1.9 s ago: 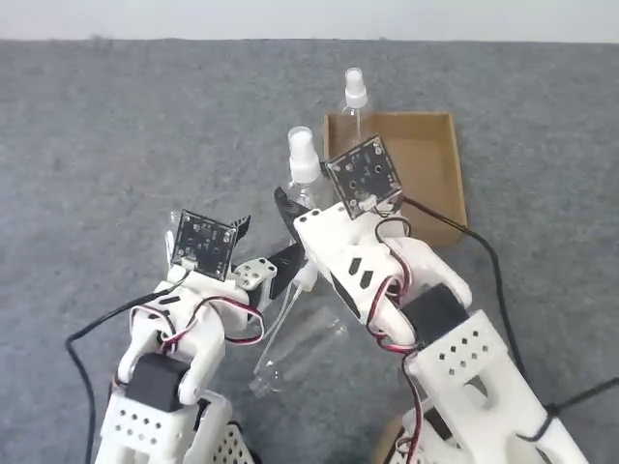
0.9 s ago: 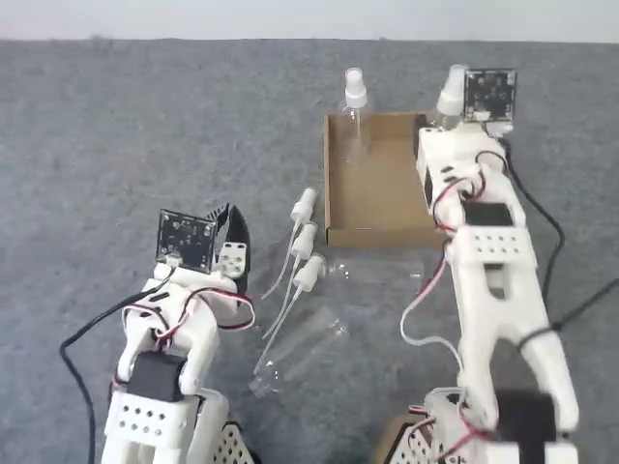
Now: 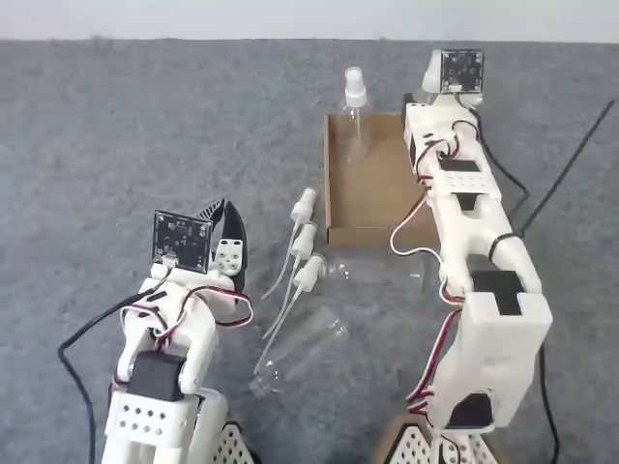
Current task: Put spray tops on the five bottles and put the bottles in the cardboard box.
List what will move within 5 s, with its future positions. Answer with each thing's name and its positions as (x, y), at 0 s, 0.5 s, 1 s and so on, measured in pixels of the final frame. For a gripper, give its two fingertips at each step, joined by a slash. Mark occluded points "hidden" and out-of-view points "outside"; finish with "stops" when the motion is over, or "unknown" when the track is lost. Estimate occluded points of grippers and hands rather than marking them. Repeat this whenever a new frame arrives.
right gripper: (407, 95)/(447, 93) (407, 94)/(446, 93) (406, 94)/(446, 93) (406, 94)/(446, 93) (415, 92)/(453, 94) (415, 92)/(453, 94) (413, 92)/(451, 93) (411, 93)/(449, 93) (411, 93)/(449, 93) (411, 93)/(461, 93) (415, 90)/(481, 92)

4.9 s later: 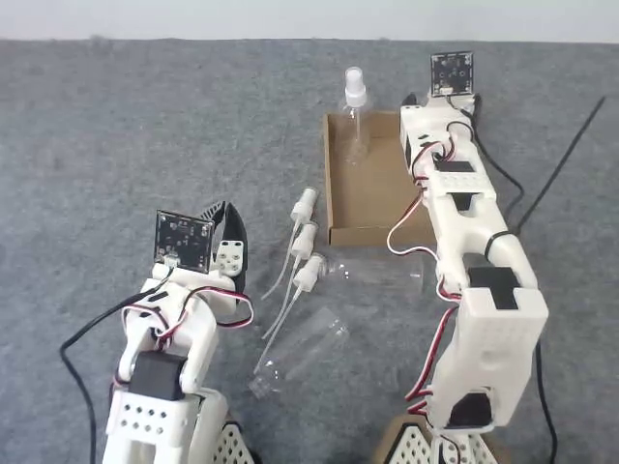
clear plastic bottle: (374, 272) (374, 272) (374, 272) (374, 272) (374, 272) (374, 272) (366, 271) (381, 274) (430, 288) (491, 303) (540, 300)
left gripper: (224, 201)/(230, 203) (224, 201)/(230, 203) (224, 201)/(230, 203) (204, 204)/(211, 203) (195, 212)/(202, 212) (186, 221)/(192, 221) (186, 226)/(193, 226) (187, 227)/(193, 227) (187, 228)/(194, 228) (186, 227)/(193, 227) (195, 217)/(205, 218)
right gripper: (412, 94)/(478, 95) (425, 75)/(496, 79) (435, 138)/(503, 130) (354, 286)/(386, 245) (357, 289)/(383, 250) (360, 292)/(381, 255) (363, 288)/(380, 258) (380, 292)/(397, 262) (427, 304)/(446, 277) (482, 317)/(505, 292) (527, 313)/(552, 290)

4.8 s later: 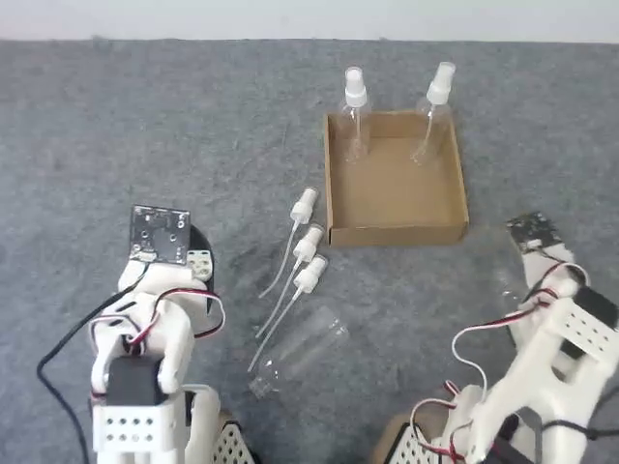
clear plastic bottle: (531, 308) (553, 289) (574, 269) (578, 265) (578, 265) (578, 265) hidden hidden hidden hidden hidden
white spray top with tube: (293, 229) (293, 229) (293, 229) (293, 229) (288, 229) (263, 220) (225, 236) (207, 278) (209, 281) (209, 281) (197, 248)
left gripper: (184, 224)/(191, 224) (211, 206)/(227, 209) (238, 187)/(264, 194) (268, 195)/(295, 203) (286, 205)/(308, 212) (266, 197)/(282, 204) (224, 206)/(241, 212) (203, 245)/(221, 249) (205, 247)/(223, 252) (205, 247)/(223, 252) (185, 209)/(207, 212)
right gripper: (518, 322)/(544, 298) (539, 301)/(565, 278) (560, 280)/(586, 258) (564, 276)/(590, 254) (564, 276)/(590, 254) (551, 274)/(578, 252) (530, 263)/(557, 242) (518, 255)/(546, 236) (501, 265)/(527, 244) (496, 273)/(523, 252) (436, 268)/(464, 246)

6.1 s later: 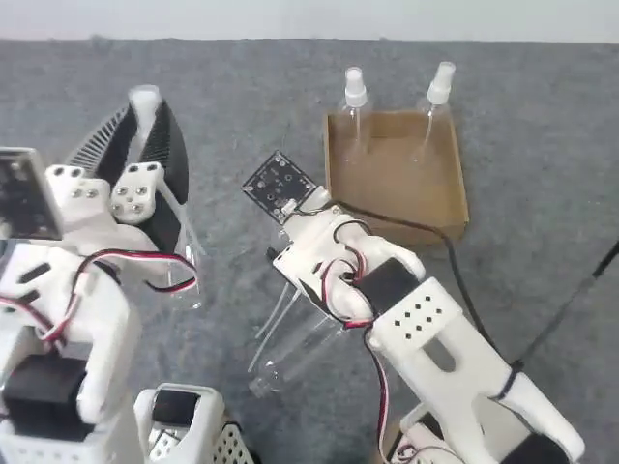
clear plastic bottle: (298, 248) (285, 252) (282, 255) (288, 254) (297, 249) (298, 249) (298, 249) (300, 250) (300, 250) (293, 231) (287, 211)
white spray top with tube: (162, 157) (179, 138) (211, 151) (244, 177) (273, 198) (281, 218) (282, 220) (286, 223) (284, 223) (278, 199) (272, 174)
left gripper: (132, 102)/(163, 100) (143, 86)/(174, 81) (180, 101)/(208, 96) (218, 129)/(243, 126) (247, 152)/(270, 152) (241, 144)/(278, 146) (252, 169)/(279, 173) (249, 169)/(275, 173) (197, 174)/(246, 178) (209, 192)/(263, 205) (221, 210)/(280, 232)
right gripper: (269, 251)/(300, 224) (253, 254)/(286, 221) (247, 258)/(281, 222) (254, 256)/(288, 221) (266, 250)/(298, 216) (263, 245)/(298, 216) (265, 247)/(298, 216) (268, 250)/(300, 217) (266, 248)/(303, 219) (260, 225)/(299, 197) (253, 201)/(295, 174)

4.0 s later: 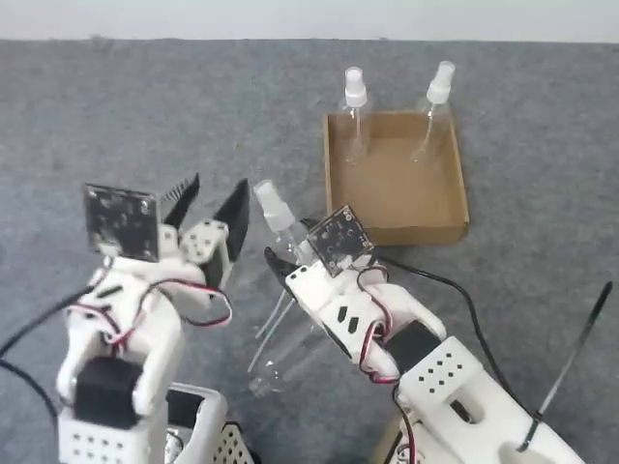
clear plastic bottle: (300, 250) (293, 231) (287, 211) (306, 190) (341, 169) (369, 152) (368, 156) (366, 159) (365, 161) (364, 163) (363, 166)
white spray top with tube: (284, 223) (278, 199) (272, 174) (295, 152) (336, 131) (369, 115) (369, 122) (369, 128) (368, 130) stops
left gripper: (197, 174)/(246, 178) (209, 192)/(263, 205) (221, 210)/(280, 232) (222, 217)/(271, 236) (218, 216)/(243, 225) (213, 214)/(221, 216) (209, 213)/(216, 215) stops
right gripper: (266, 248)/(303, 219) (260, 225)/(299, 197) (253, 201)/(295, 174) (274, 175)/(318, 153) (314, 148)/(357, 132) (345, 127)/(388, 117) (346, 131)/(387, 122) (346, 135)/(385, 127) (344, 138)/(384, 130) stops

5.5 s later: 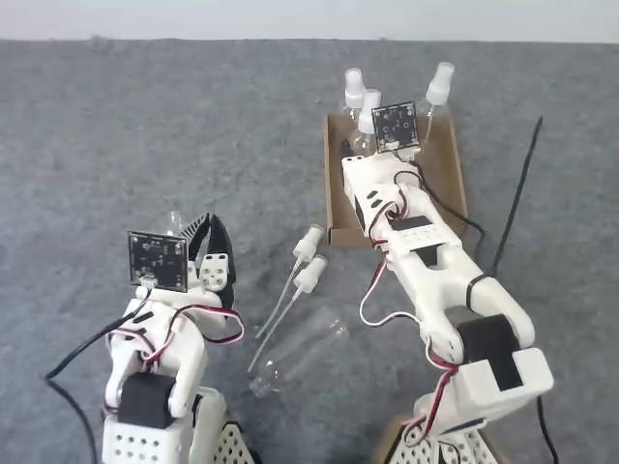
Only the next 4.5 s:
left gripper: (207, 213)/(214, 215) (208, 212)/(214, 213) (209, 211)/(215, 212) (209, 211)/(215, 212) (208, 211)/(214, 212) (169, 205)/(179, 204) (104, 211)/(120, 207) (88, 232)/(107, 228) stops
right gripper: (344, 141)/(383, 133) (343, 150)/(383, 141) (342, 156)/(388, 146) (342, 147)/(409, 137) (339, 133)/(413, 118) (309, 217)/(366, 188) (286, 321)/(314, 279) (295, 369)/(309, 319) (297, 372)/(308, 323) (299, 376)/(306, 328)

